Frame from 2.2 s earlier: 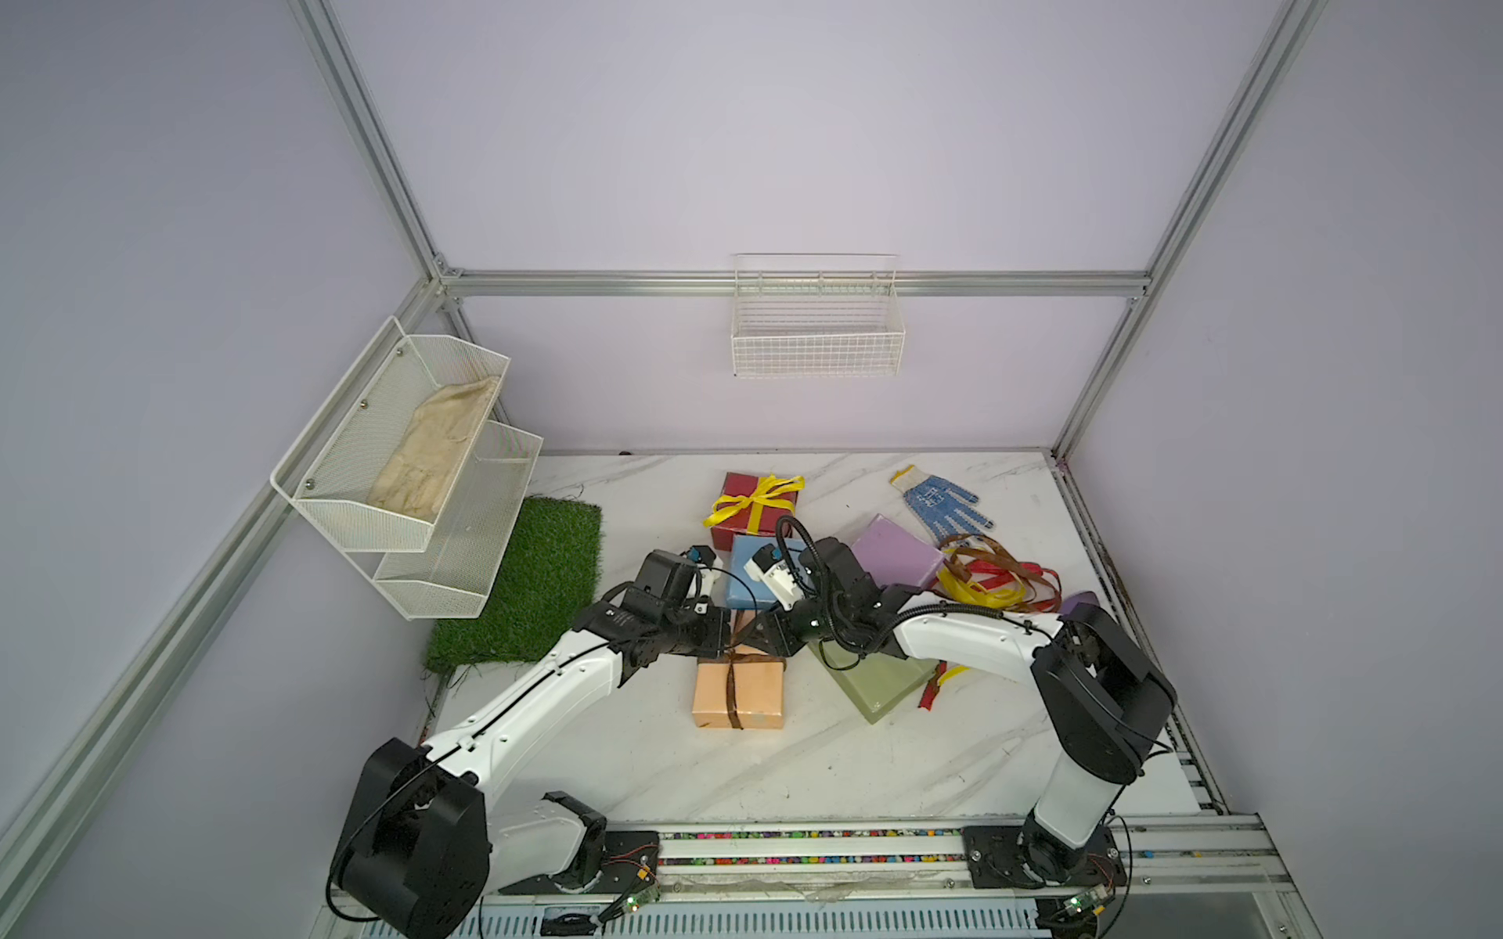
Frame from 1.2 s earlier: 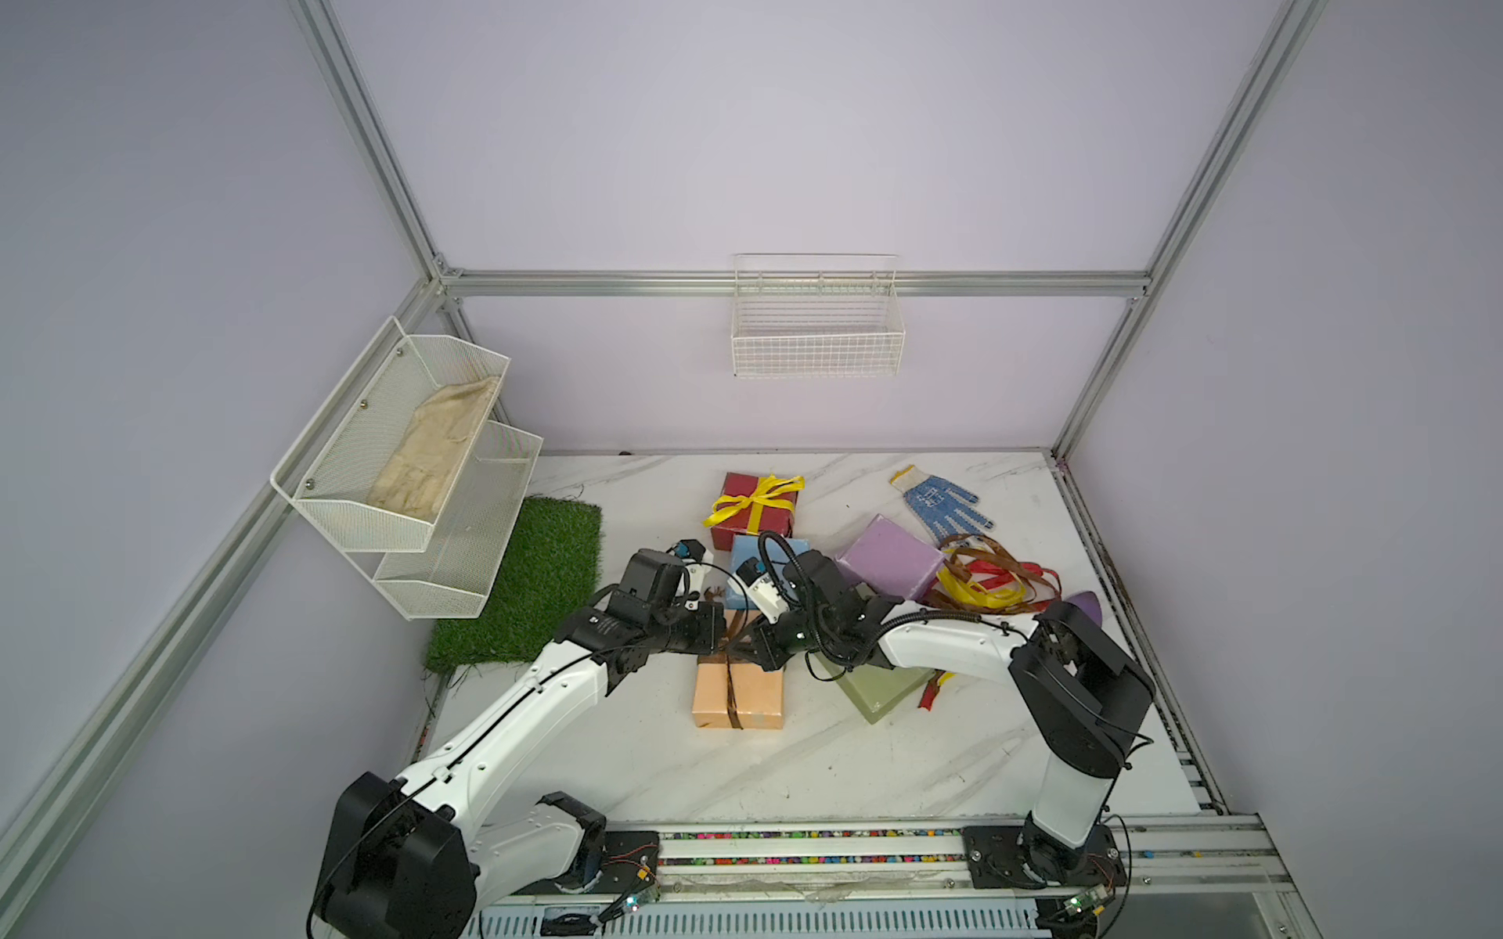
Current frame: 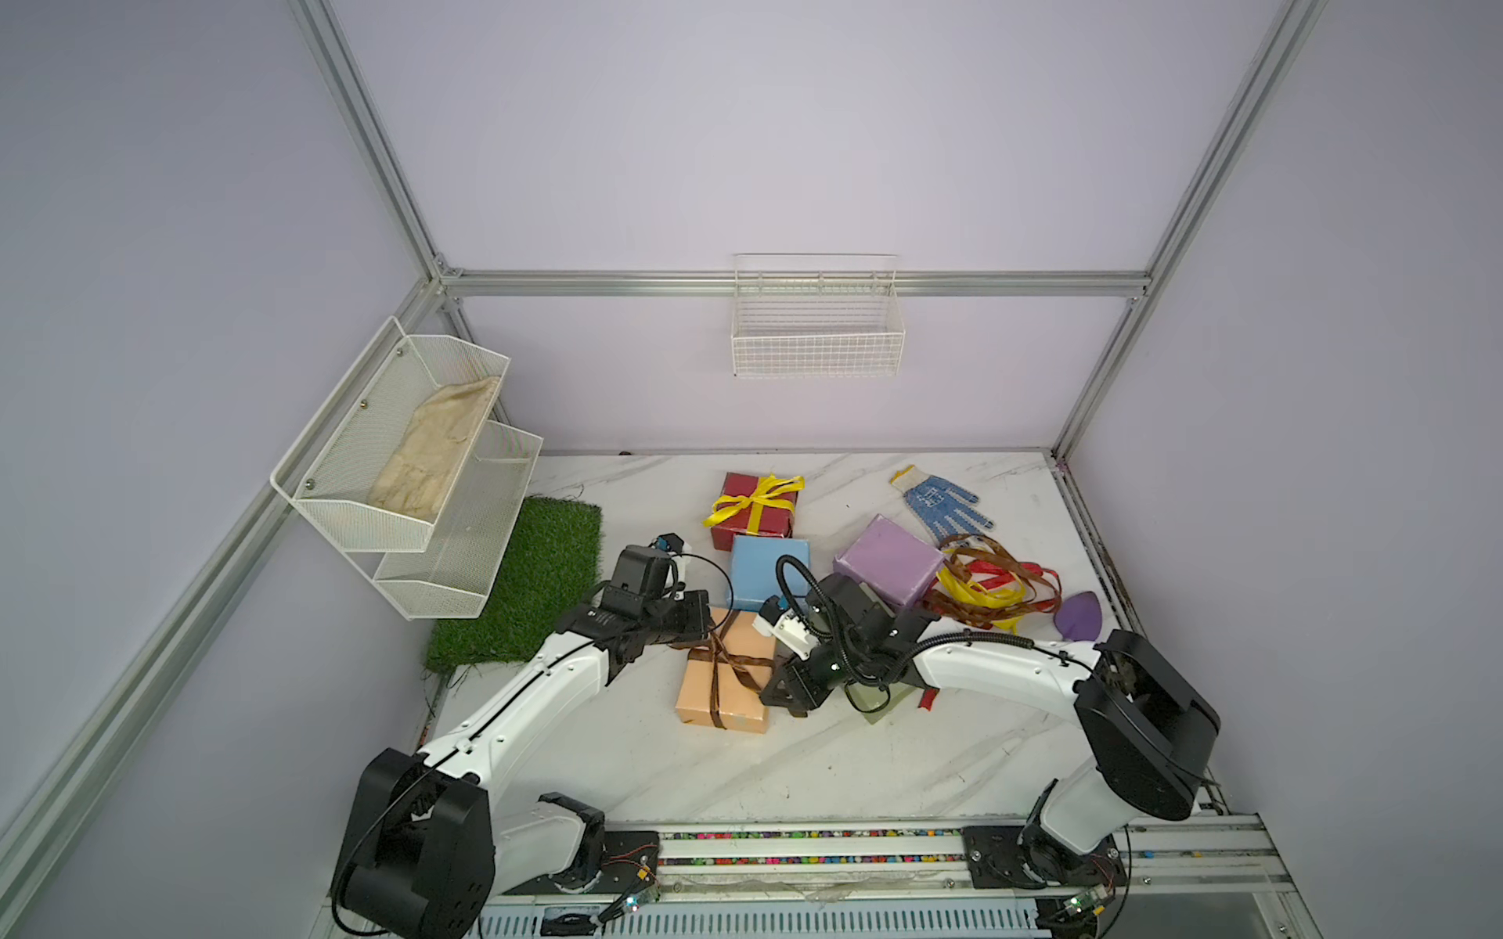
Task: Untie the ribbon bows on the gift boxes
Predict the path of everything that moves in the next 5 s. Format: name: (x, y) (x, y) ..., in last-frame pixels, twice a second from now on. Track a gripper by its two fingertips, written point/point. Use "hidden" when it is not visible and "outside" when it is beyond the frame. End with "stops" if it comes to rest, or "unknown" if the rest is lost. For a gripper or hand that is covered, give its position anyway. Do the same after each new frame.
robot's right gripper: (762, 701)/(768, 694) (730, 647)/(741, 635) (722, 642)/(729, 635) (716, 644)/(724, 634) (714, 639)/(719, 632) (719, 634)/(720, 633) (732, 599)/(732, 598) (731, 631)/(735, 625) (722, 636)/(727, 629) (716, 648)/(721, 641) (712, 650)/(718, 643)

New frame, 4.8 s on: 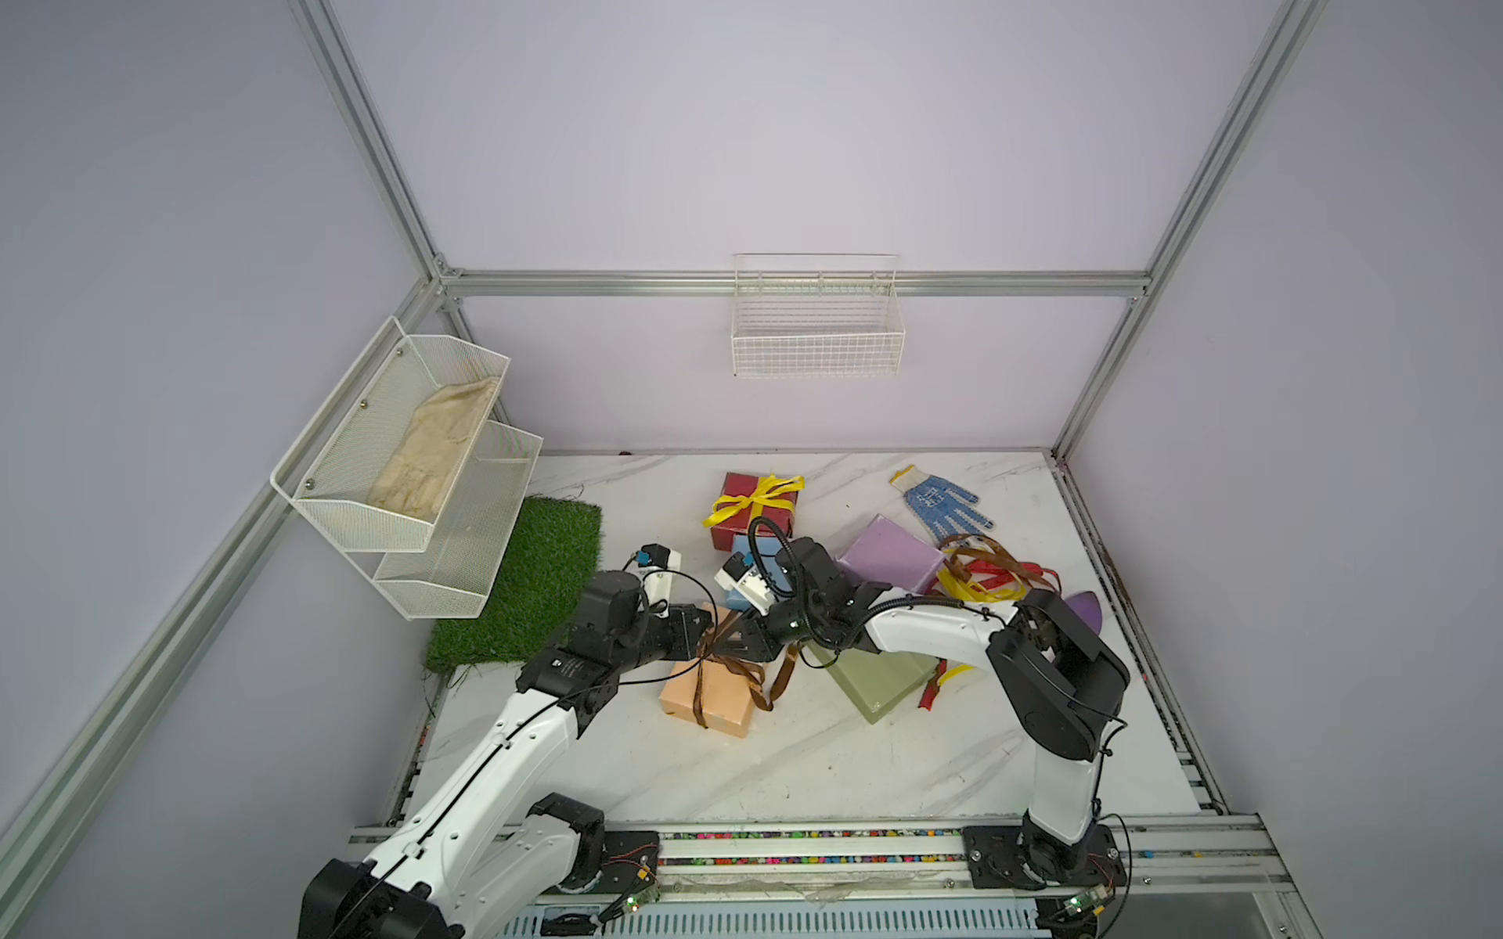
robot's left gripper: (710, 617)/(711, 617) (711, 615)/(711, 615) (705, 618)/(705, 618) (694, 618)/(695, 618) (701, 616)/(701, 616) (701, 616)/(702, 616) (701, 616)/(702, 616) (698, 614)/(699, 614) (678, 623)/(679, 623) (674, 625)/(675, 625) (710, 632)/(725, 629)
robot's right gripper: (714, 650)/(718, 644) (708, 646)/(713, 639) (719, 648)/(719, 648) (736, 637)/(742, 631) (718, 654)/(729, 644) (709, 646)/(716, 639) (705, 652)/(712, 645) (703, 646)/(703, 646) (735, 641)/(735, 641) (769, 672)/(770, 671) (776, 676)/(776, 676)

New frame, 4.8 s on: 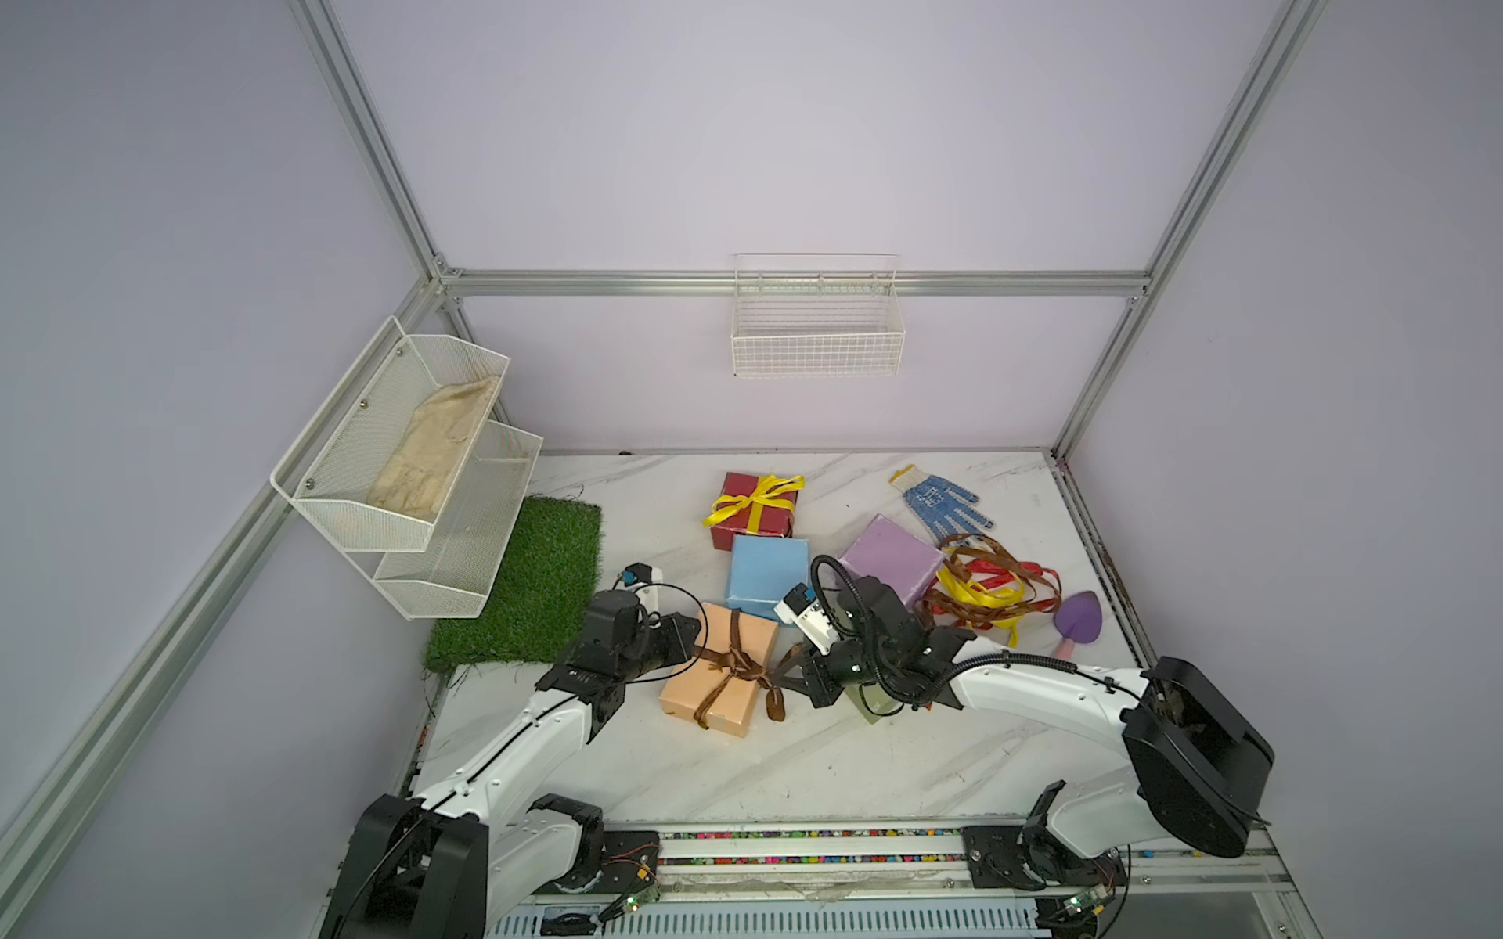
robot's left gripper: (693, 627)/(700, 625) (710, 633)/(733, 630) (727, 653)/(746, 653) (727, 654)/(744, 653) (734, 647)/(742, 646) (731, 639)/(732, 639) (729, 636)/(729, 636) stops
robot's right gripper: (774, 680)/(774, 680) (777, 673)/(777, 673) (778, 673)/(779, 673) (776, 670)/(777, 670) (775, 668)/(775, 668) (785, 677)/(786, 677) (796, 711)/(806, 702) (764, 659)/(776, 648) (737, 646)/(747, 637) (734, 658)/(740, 651) (739, 650)/(748, 641)

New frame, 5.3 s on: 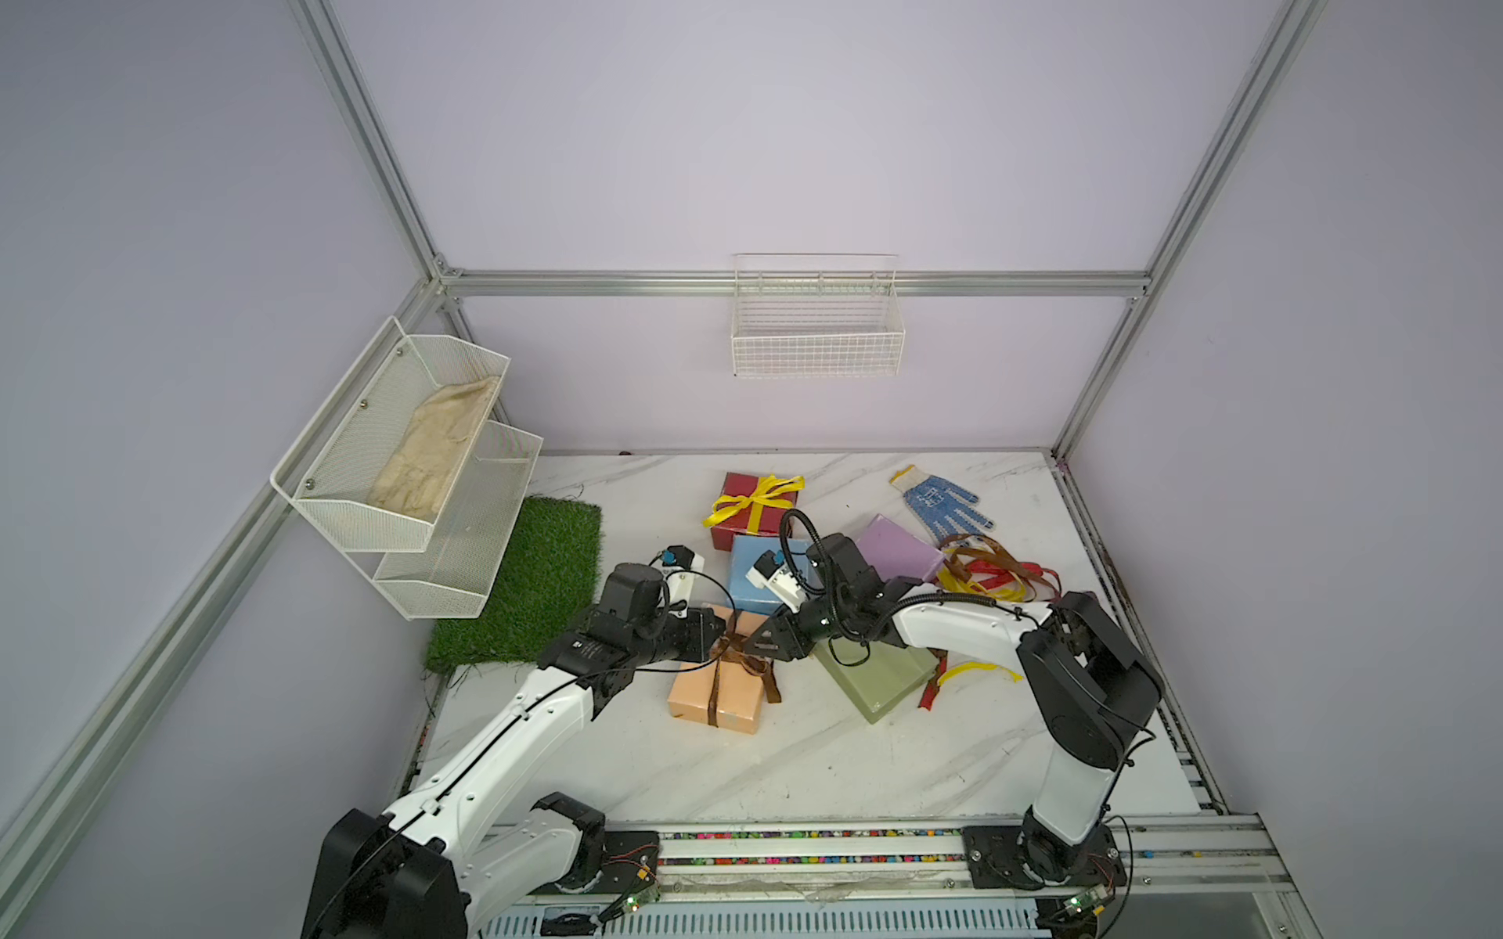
robot's left gripper: (724, 625)/(724, 625) (722, 624)/(722, 624) (710, 622)/(711, 622) (705, 621)/(705, 621) (717, 614)/(717, 614) (724, 609)/(724, 609) (725, 612)/(725, 612) (707, 633)/(712, 633) (689, 665)/(723, 663) (705, 681)/(727, 681) (741, 681)/(742, 681)
robot's right gripper: (744, 650)/(752, 641) (752, 653)/(753, 652) (778, 650)/(779, 650) (790, 701)/(799, 687) (742, 628)/(750, 617) (723, 635)/(730, 625) (725, 632)/(726, 631) (747, 599)/(747, 598) (739, 626)/(751, 615) (735, 633)/(745, 625) (729, 629)/(737, 623)

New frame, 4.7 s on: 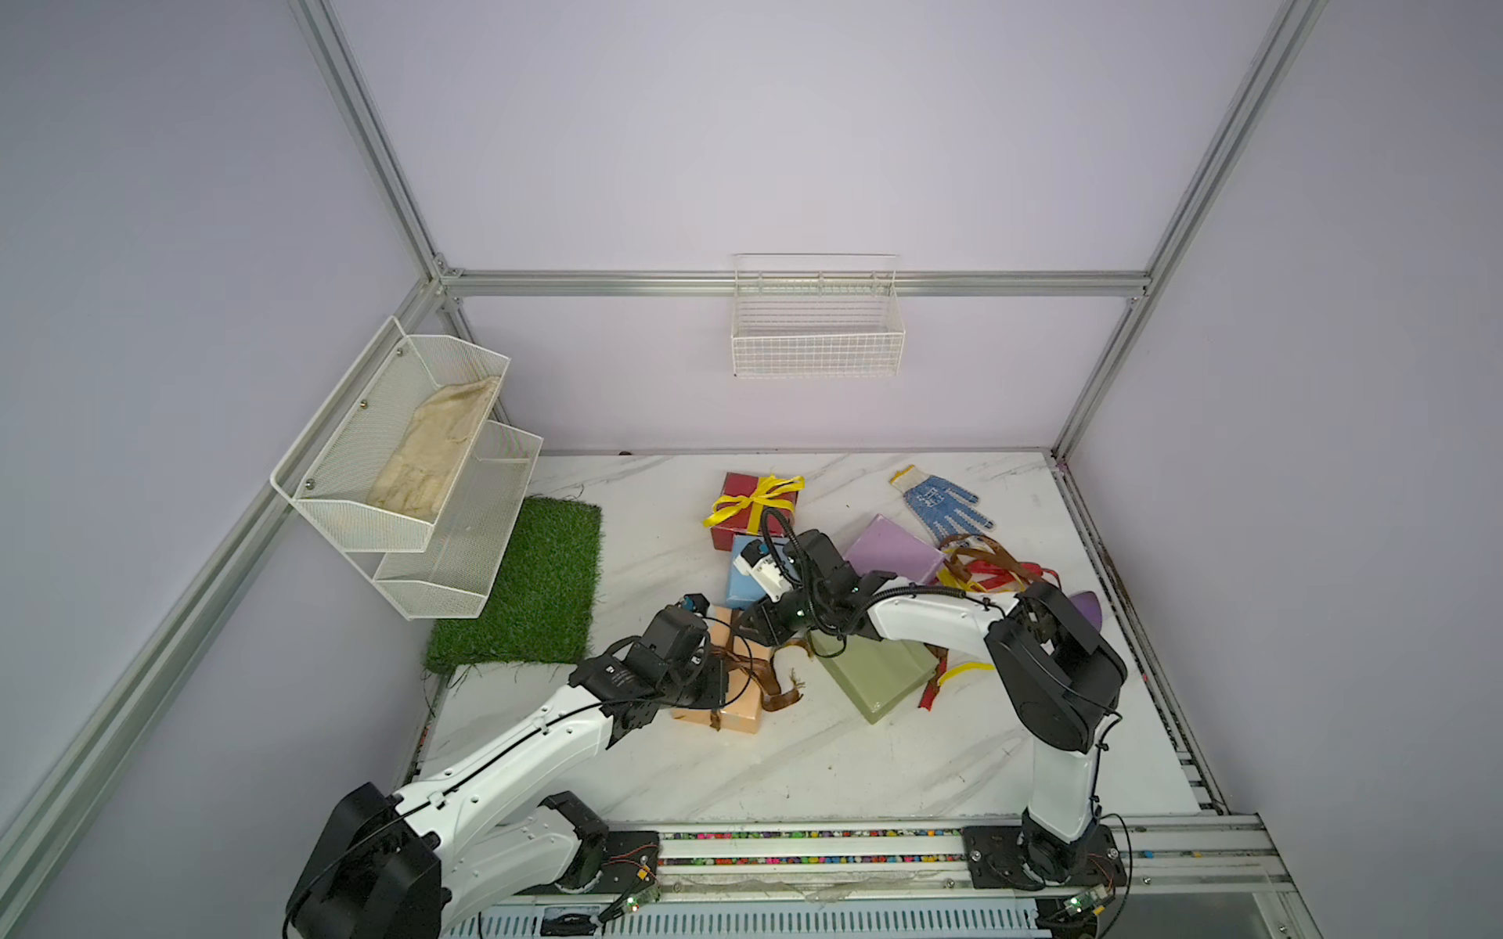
brown ribbon: (749, 671) (754, 667) (758, 684) (762, 701) (765, 706) (765, 707) (763, 707) (761, 707) (759, 704) stops
robot's left gripper: (720, 679)/(728, 680) (754, 686)/(754, 687) (776, 731)/(776, 731) (757, 701)/(782, 710) (714, 647)/(738, 646) (742, 645)/(763, 645) (740, 644)/(761, 644) (729, 649)/(749, 648) (735, 659)/(752, 658) (744, 658)/(745, 658) (716, 612)/(716, 612)
robot's right gripper: (731, 632)/(741, 625) (727, 623)/(735, 618) (727, 619)/(735, 614) (736, 625)/(752, 616) (772, 618)/(789, 609) (767, 711)/(786, 699) (766, 718)/(782, 710) (763, 715)/(775, 709) (764, 714)/(767, 712) (768, 711)/(769, 711) (791, 723)/(791, 722)

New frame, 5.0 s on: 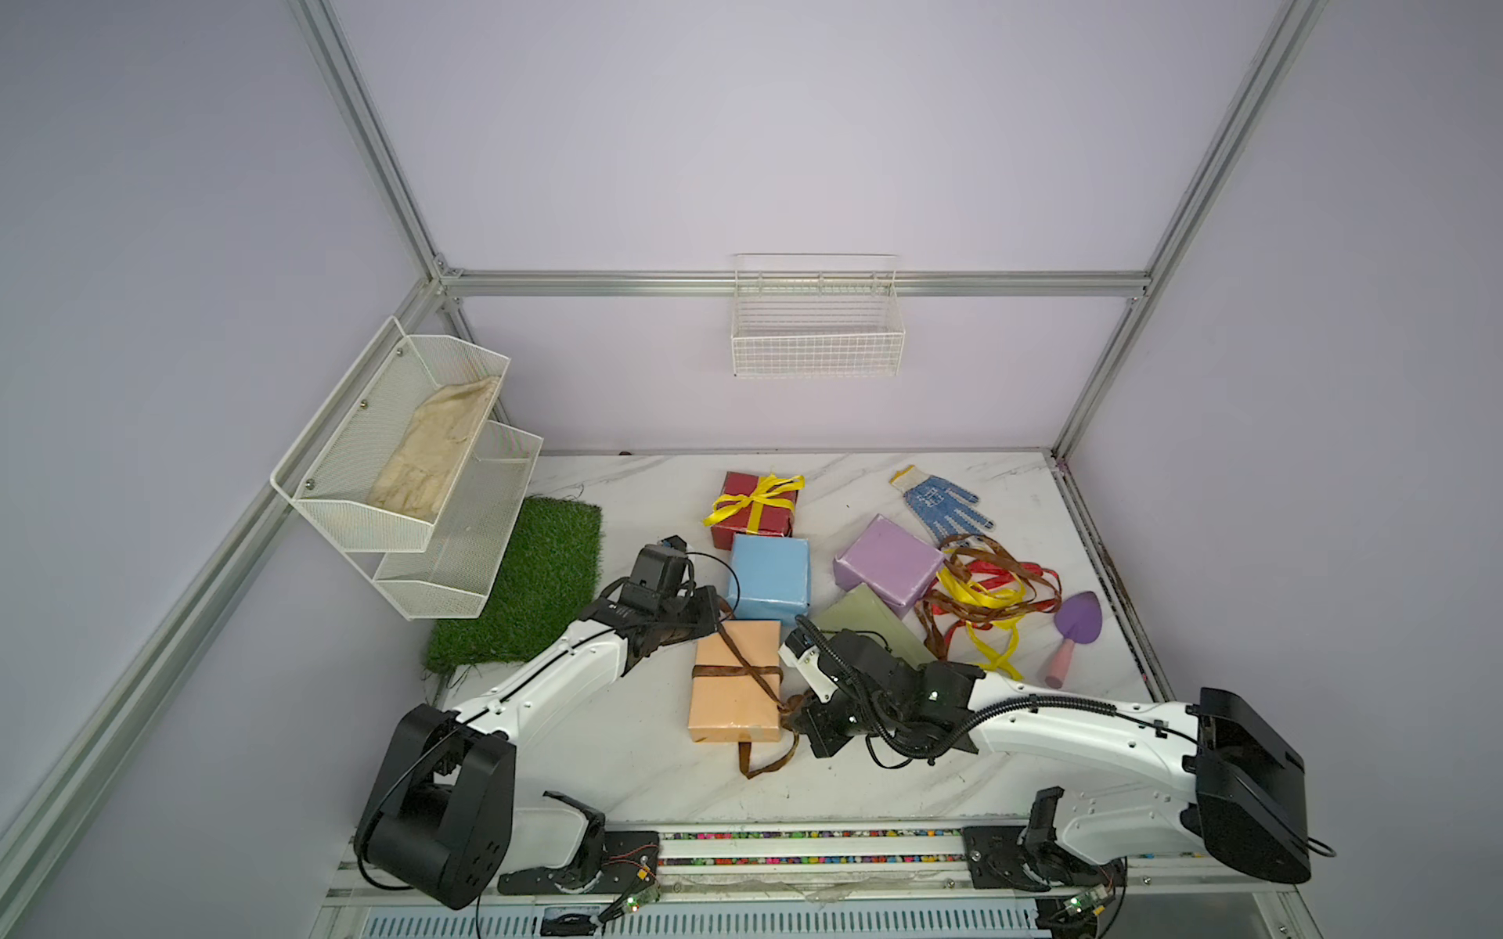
peach gift box: (735, 681) (723, 679) (705, 660) (686, 636) (676, 621) (682, 619) (688, 617) (714, 627) stops
brown ribbon: (754, 695) (750, 691) (740, 678) (728, 662) (725, 654) (736, 657) (747, 660) (759, 669) stops
robot's left gripper: (716, 612)/(717, 612) (670, 578)/(671, 578) (648, 561)/(649, 560) (634, 532)/(636, 531) (629, 576)/(654, 563) (623, 609)/(650, 595) (637, 611)/(660, 600) (672, 609)/(695, 604) stops
robot's right gripper: (790, 723)/(791, 722) (814, 731)/(815, 731) (823, 721)/(826, 719) (787, 661)/(815, 644) (728, 645)/(748, 628) (701, 626)/(716, 612) (727, 590)/(727, 590) (731, 571)/(752, 548) (722, 609)/(733, 587) (716, 629)/(724, 604) (711, 632)/(715, 615)

